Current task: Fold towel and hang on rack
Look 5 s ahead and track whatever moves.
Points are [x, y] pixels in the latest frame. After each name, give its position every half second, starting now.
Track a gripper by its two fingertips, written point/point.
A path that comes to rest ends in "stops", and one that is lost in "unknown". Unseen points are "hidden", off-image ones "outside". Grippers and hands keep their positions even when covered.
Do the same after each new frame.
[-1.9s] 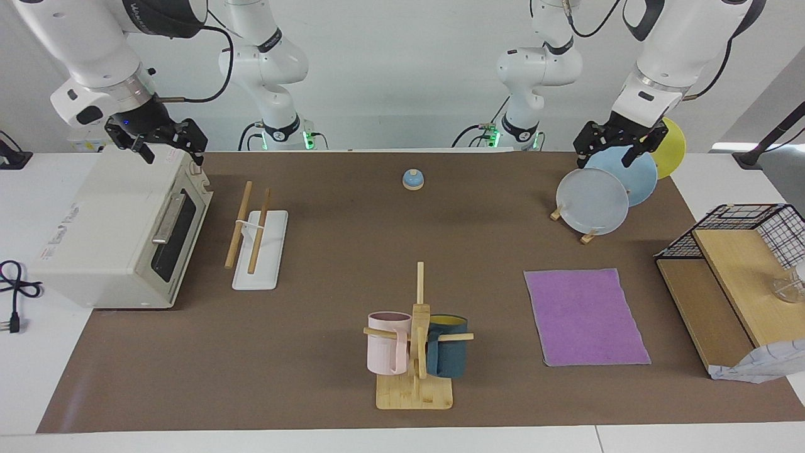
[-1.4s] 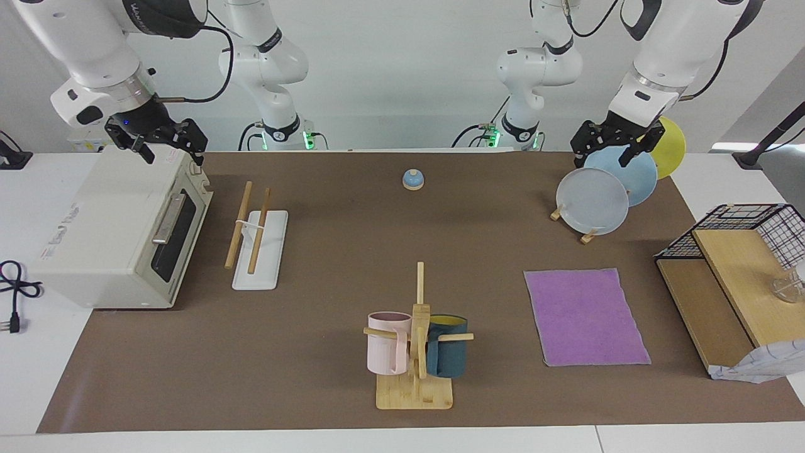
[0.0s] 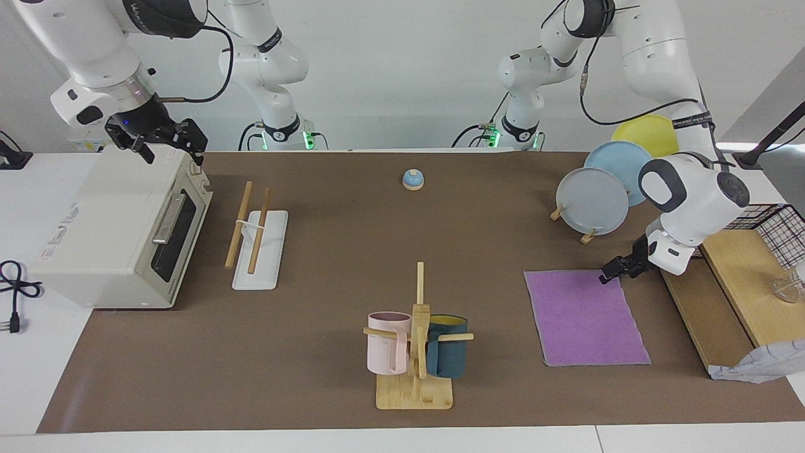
purple and grey towel: [586, 317] [586, 317] [586, 317] [586, 317] [586, 317] [581, 314] [541, 305] [536, 303] stops
robot's left gripper: [604, 282]/[631, 277] [613, 282]/[635, 276] [609, 282]/[625, 277] [610, 280]/[615, 279] [614, 279]/[615, 279] [595, 268]/[596, 269] [509, 259]/[510, 259] [503, 256]/[517, 258] [531, 260]/[563, 265] [523, 272]/[550, 275] [524, 278]/[542, 280]

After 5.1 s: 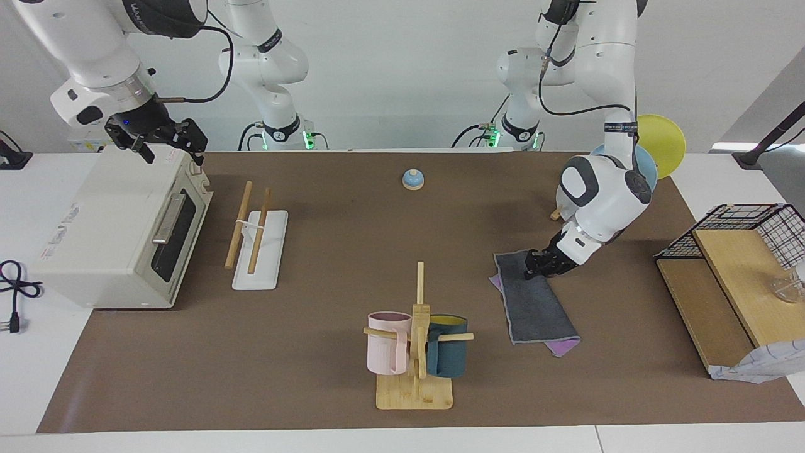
purple and grey towel: [535, 302] [535, 302] [542, 294] [533, 254] [499, 207] [470, 186] [461, 181] [461, 181] [462, 182] [462, 182] [441, 193]
robot's left gripper: [526, 279]/[540, 280] [533, 280]/[533, 280] [540, 270]/[541, 270] [532, 227]/[532, 227] [505, 182]/[505, 181] [476, 161]/[476, 160] [468, 165]/[467, 164] [468, 164]/[468, 164] [468, 165]/[468, 164] [468, 165]/[467, 164] [473, 170]/[461, 155]
robot's right gripper: [153, 160]/[199, 162] [162, 157]/[207, 157] [200, 160]/[238, 160] [274, 167]/[292, 177] [354, 167]/[352, 189] [414, 150]/[413, 174] [433, 161]/[434, 184] [443, 168]/[444, 192] [451, 183]/[453, 195] [453, 188]/[453, 189] [416, 198]/[416, 199]

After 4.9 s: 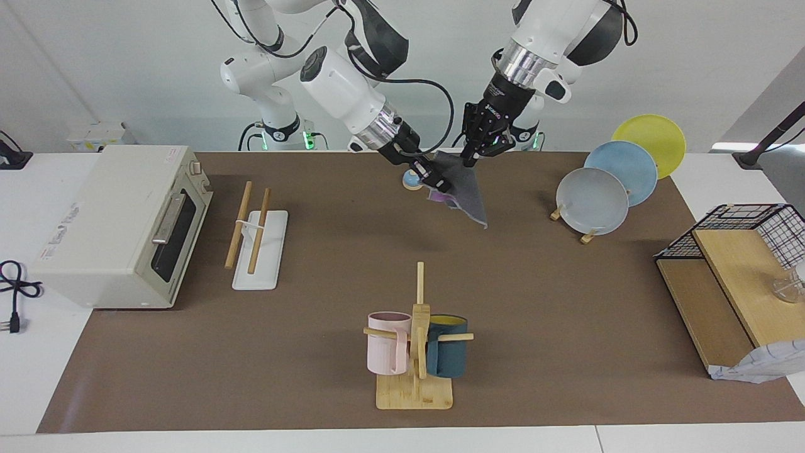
purple and grey towel: [459, 187] [339, 225] [278, 229] [260, 222] [249, 218] [253, 219] stops
robot's left gripper: [471, 169]/[462, 157] [505, 181]/[490, 156] [555, 188]/[567, 174] [599, 178]/[638, 170] [587, 178]/[631, 175] [581, 168]/[624, 165] [583, 158]/[626, 156] [584, 159]/[627, 157] [590, 142]/[634, 140] [590, 166]/[632, 164] [592, 161]/[635, 160]
robot's right gripper: [428, 195]/[429, 195] [330, 210]/[331, 211] [253, 211]/[254, 211] [221, 204]/[222, 204] [214, 203]/[215, 203] [198, 201]/[224, 202] [180, 187]/[223, 189] [159, 154]/[205, 158] [160, 161]/[206, 164] stops

